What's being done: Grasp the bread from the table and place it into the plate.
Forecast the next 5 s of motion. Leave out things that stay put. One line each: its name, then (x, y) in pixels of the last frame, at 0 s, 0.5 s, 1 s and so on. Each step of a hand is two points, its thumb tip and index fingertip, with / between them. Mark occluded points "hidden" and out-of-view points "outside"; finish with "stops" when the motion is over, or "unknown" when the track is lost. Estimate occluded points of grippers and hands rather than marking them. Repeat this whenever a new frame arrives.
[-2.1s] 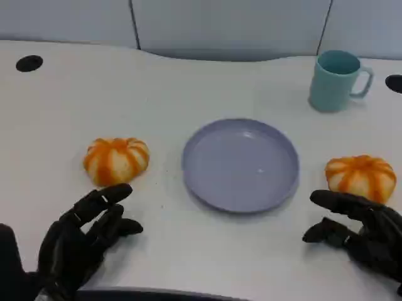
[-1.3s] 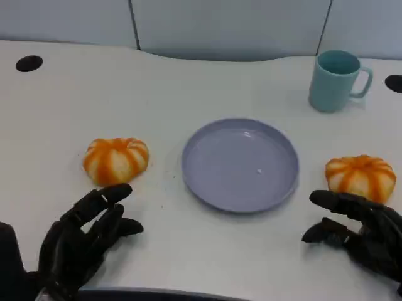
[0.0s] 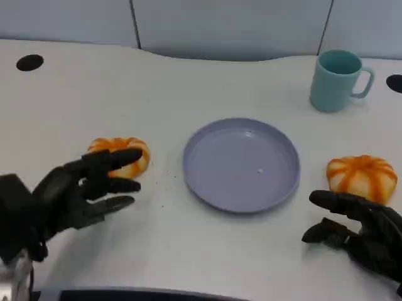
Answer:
orange striped bread roll: (116, 162) (116, 162) (116, 162) (116, 162) (116, 162) (116, 162) (116, 162) (117, 162) (119, 163) (122, 166) (123, 167)
hand on the left: (139, 186)/(141, 152) (135, 184)/(141, 138) (131, 182)/(141, 124) (131, 176)/(138, 115) (127, 167)/(128, 120) (128, 180)/(127, 134) (126, 188)/(127, 143) (125, 189)/(128, 146) (123, 189)/(129, 148) (125, 189)/(132, 151) (127, 188)/(133, 152)

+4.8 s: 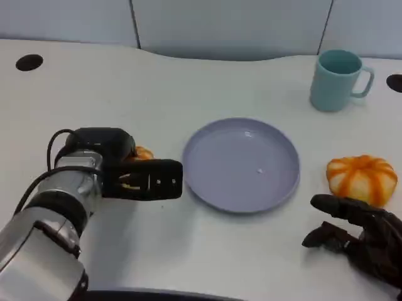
orange striped bread roll: (123, 169) (124, 165) (129, 156) (137, 141) (171, 122) (203, 119) (229, 126) (239, 138) (238, 148) (231, 158) (221, 165)
hand on the left: (126, 190)/(133, 154) (128, 186)/(134, 150) (132, 179)/(136, 142) (140, 164)/(142, 131) (169, 146)/(175, 112) (198, 144)/(207, 110) (222, 151)/(234, 117) (231, 162)/(244, 128) (232, 169)/(247, 135) (231, 174)/(246, 136) (230, 175)/(244, 132)
hand on the right: (303, 244)/(312, 201) (302, 243)/(310, 201) (303, 243)/(311, 199) (301, 243)/(310, 199) (300, 242)/(308, 199) (299, 243)/(307, 199) (299, 243)/(307, 199) (297, 243)/(305, 200) (296, 243)/(304, 200) stops

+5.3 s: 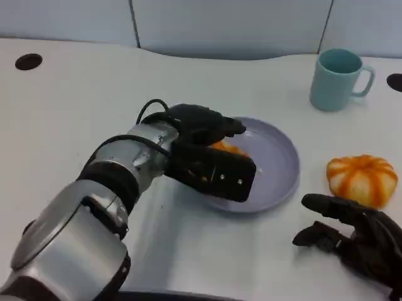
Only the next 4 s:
hand on the left: (231, 173)/(244, 130) (223, 150)/(234, 96) (202, 143)/(217, 90) (180, 130)/(175, 92) (167, 153)/(148, 116) (158, 182)/(135, 143) (152, 212)/(133, 170) (150, 236)/(134, 191) (148, 241)/(132, 197)
hand on the right: (294, 242)/(302, 200) (294, 241)/(303, 199) (294, 240)/(303, 198) (294, 240)/(304, 198) (295, 240)/(305, 198) (296, 240)/(305, 198) (298, 241)/(307, 199) (301, 241)/(310, 199) (301, 240)/(310, 198)

